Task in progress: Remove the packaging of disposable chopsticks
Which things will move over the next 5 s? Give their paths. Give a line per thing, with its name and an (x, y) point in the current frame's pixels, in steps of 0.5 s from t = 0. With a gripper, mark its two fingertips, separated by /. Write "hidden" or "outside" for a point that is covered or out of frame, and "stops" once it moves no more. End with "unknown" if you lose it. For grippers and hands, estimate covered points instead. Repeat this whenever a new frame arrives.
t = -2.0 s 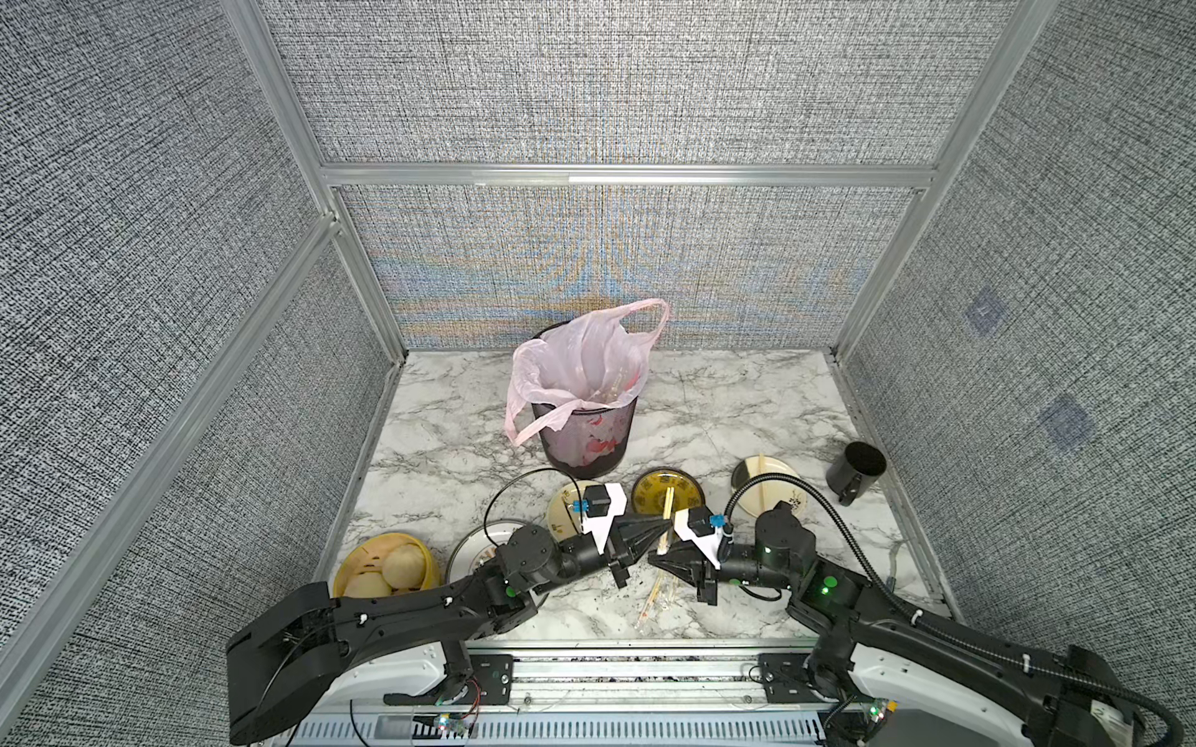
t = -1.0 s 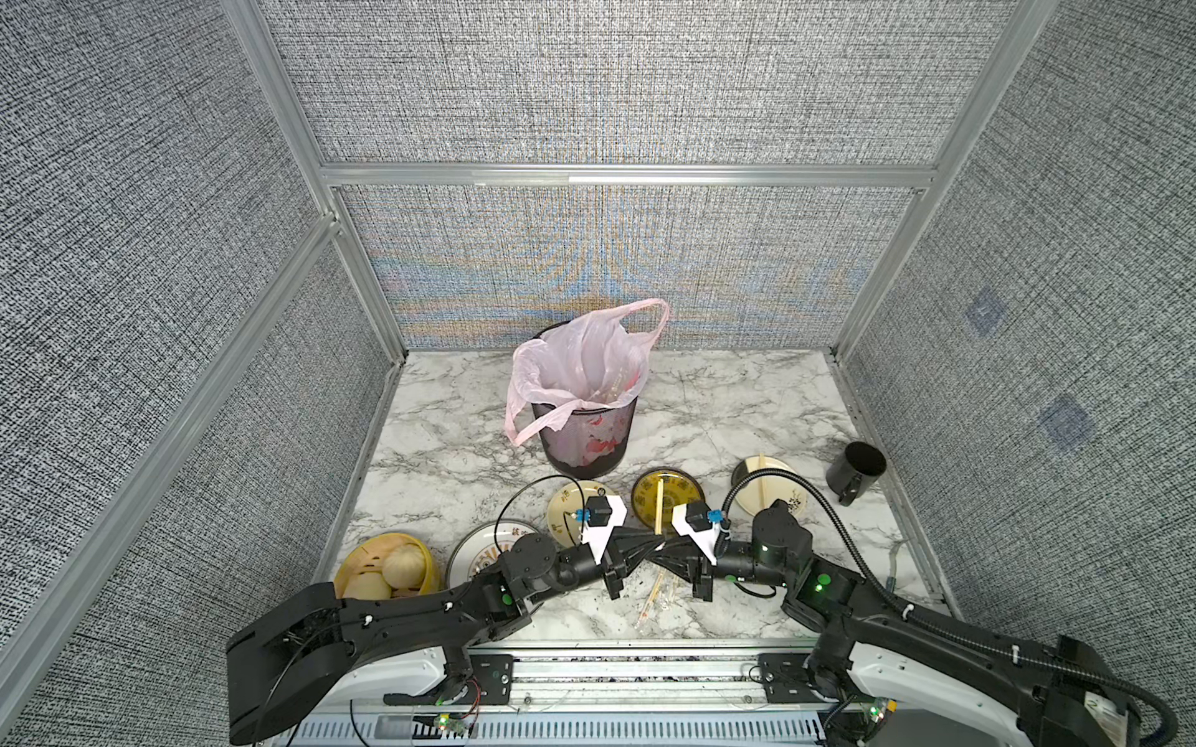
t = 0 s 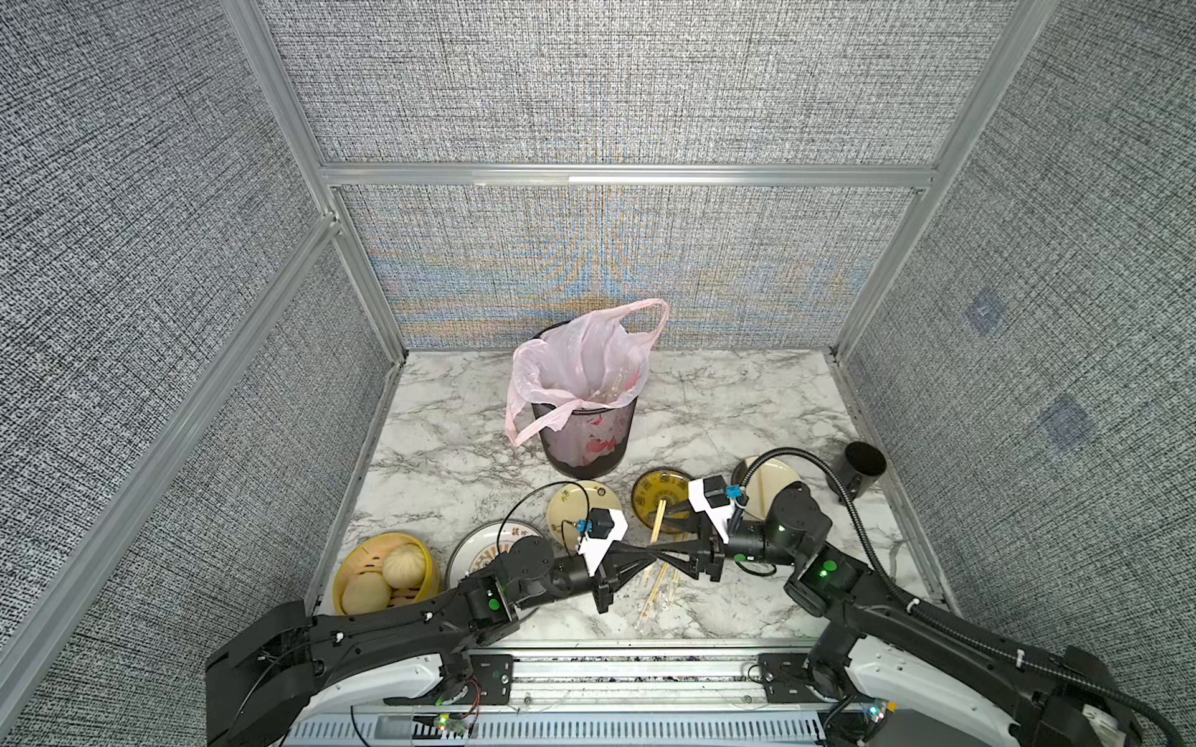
robot's right gripper: (647, 548)/(648, 518) (647, 545)/(647, 532) (643, 543)/(643, 540) (652, 538)/(652, 535) (658, 531)/(658, 528) (661, 519)/(662, 508) (649, 537)/(649, 510) (643, 538)/(641, 525) (642, 534)/(641, 528) (642, 532)/(641, 530) (651, 521)/(651, 518)

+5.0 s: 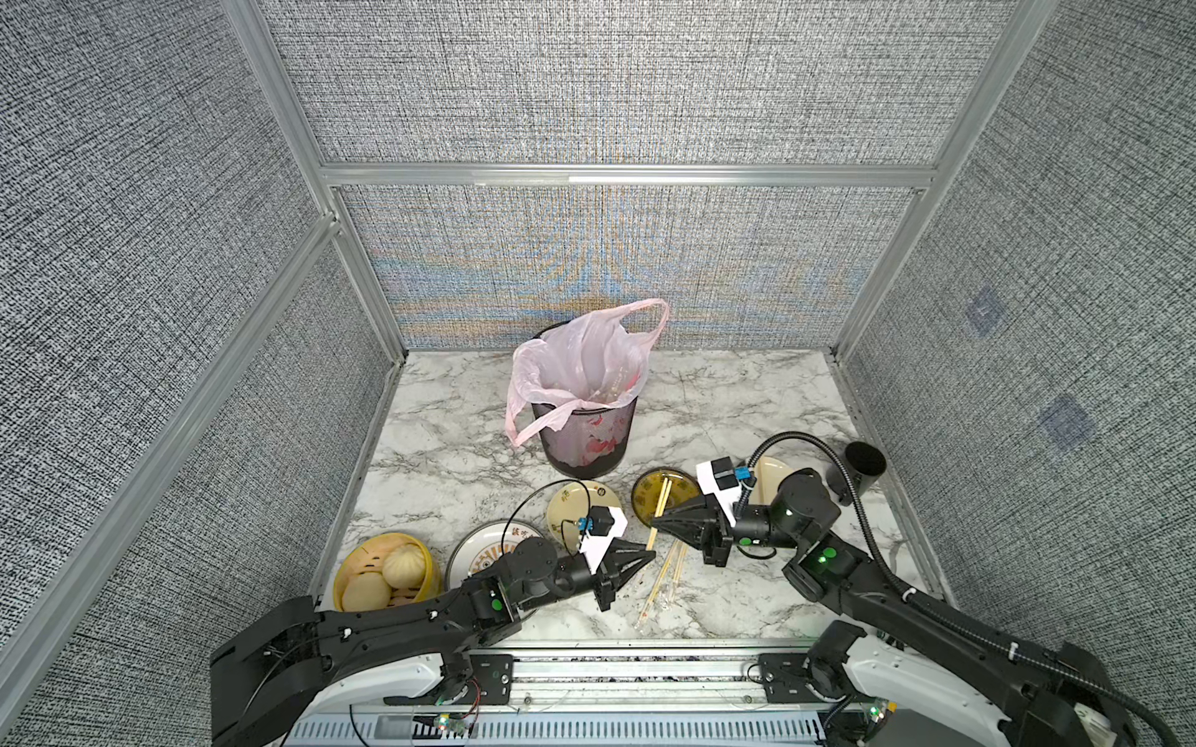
pair of wooden chopsticks: (660, 512) (676, 480) (683, 471) (686, 476) (686, 476) (678, 476) (675, 488) (671, 495) stops
clear plastic chopstick wrapper: (652, 540) (650, 535) hidden hidden (604, 390) stops
robot's left gripper: (651, 549)/(654, 553) (649, 551)/(650, 552) (622, 388)/(624, 389) (602, 330)/(604, 330) (571, 339)/(609, 346) (548, 356)/(602, 365) (555, 440)/(602, 456) (595, 494)/(632, 514) (600, 509)/(637, 530) (614, 511)/(649, 531) (613, 509)/(648, 530)
robot's right gripper: (651, 521)/(651, 518) (671, 475)/(671, 473) (681, 463)/(682, 462) (683, 466)/(684, 465) (683, 466)/(684, 466) (676, 466)/(678, 465) (668, 480)/(670, 480) (665, 478)/(667, 479) (669, 487)/(671, 488) stops

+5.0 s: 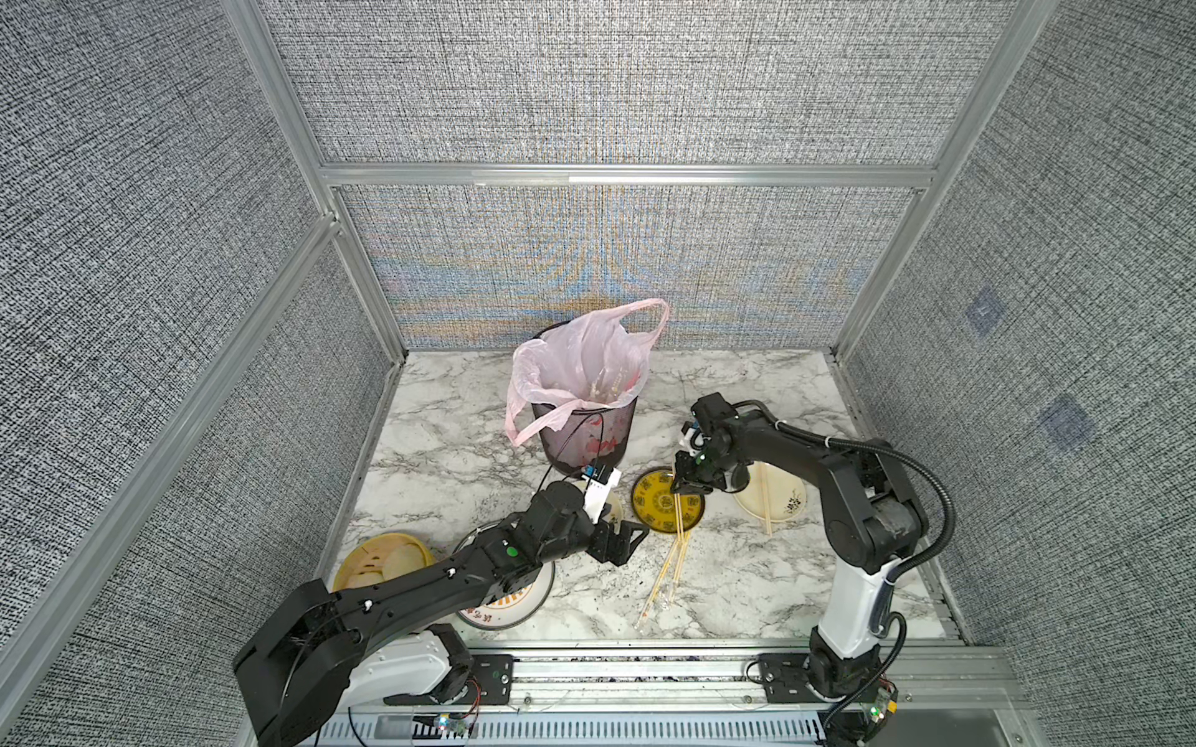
wooden chopsticks in clear wrapper: (676, 564) (676, 564) (676, 564) (676, 564) (676, 564) (676, 564) (680, 564) (698, 563) (710, 559) (712, 553) (717, 550)
robot's left gripper: (613, 509)/(648, 530) (611, 508)/(646, 529) (610, 507)/(645, 529) (605, 506)/(641, 529) (595, 521)/(630, 547) (605, 548)/(638, 571) (596, 541)/(630, 565) (591, 541)/(625, 563) (592, 545)/(626, 567) stops
robot's right gripper: (672, 490)/(679, 491) (676, 491)/(681, 491) (676, 490)/(685, 490) (675, 484)/(695, 486) (683, 535)/(728, 527) (678, 580)/(720, 565) (674, 575)/(711, 564) (707, 579)/(722, 576) (706, 566)/(728, 563) (704, 560)/(720, 557) (717, 556)/(721, 556)

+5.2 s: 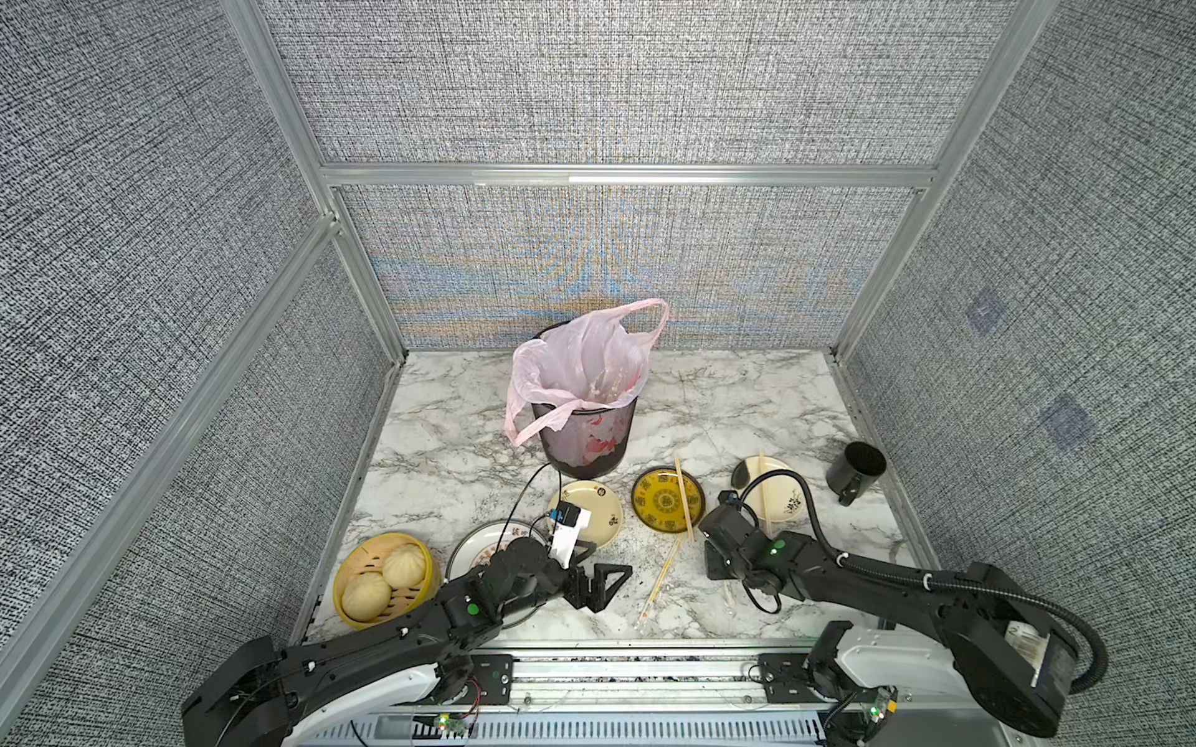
wooden chopsticks in clear wrapper: (720, 549) (723, 556) (725, 562) (721, 546) (697, 526) (670, 565) (675, 592) stops
robot's left gripper: (597, 548)/(631, 570) (598, 551)/(632, 573) (603, 550)/(637, 572) (626, 538)/(660, 562) (662, 498)/(695, 517) (660, 494)/(680, 503) (659, 512)/(664, 514) (651, 527)/(657, 531) (648, 530)/(655, 534) (647, 530)/(654, 534) (636, 518)/(657, 530)
robot's right gripper: (715, 555)/(721, 555) (713, 554)/(716, 553) (720, 553)/(724, 553) (721, 543)/(724, 543) (698, 528)/(701, 527) (685, 528)/(686, 528) (690, 546)/(693, 545) (672, 574)/(692, 567) (668, 568)/(680, 564) (671, 566)/(674, 565) (656, 549)/(658, 548)

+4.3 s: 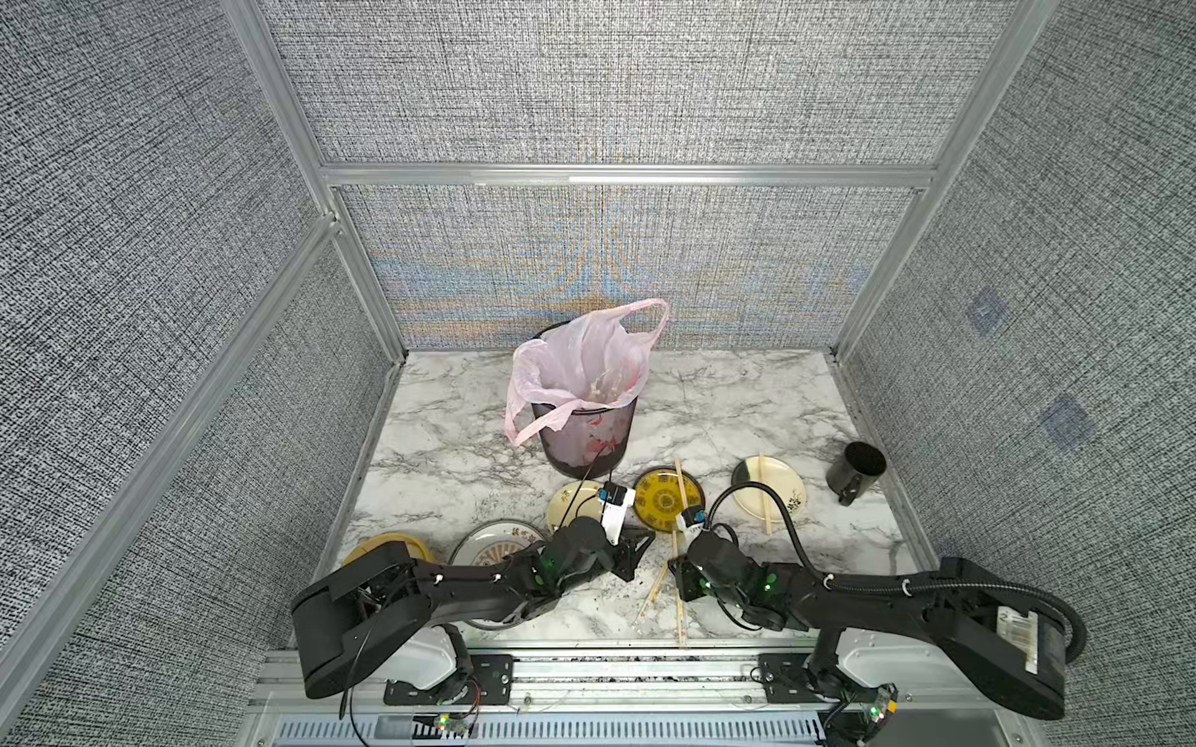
wooden chopsticks in clear wrapper: (678, 590) (672, 587) (666, 583) (659, 580) (648, 572) (656, 552) stops
robot's left gripper: (648, 531)/(655, 535) (642, 527)/(658, 536) (629, 516)/(648, 528) (644, 520)/(647, 523) (646, 519)/(648, 521) (671, 518)/(672, 520) (671, 525)/(671, 528) (664, 511)/(674, 539) (670, 504)/(677, 523) (678, 505)/(681, 514) (679, 512)/(680, 514)
robot's right gripper: (669, 566)/(675, 564) (665, 560)/(667, 559) (647, 545)/(648, 544) (633, 551)/(634, 549) (626, 563)/(638, 532) (638, 585)/(643, 560) (644, 580)/(645, 576) stops

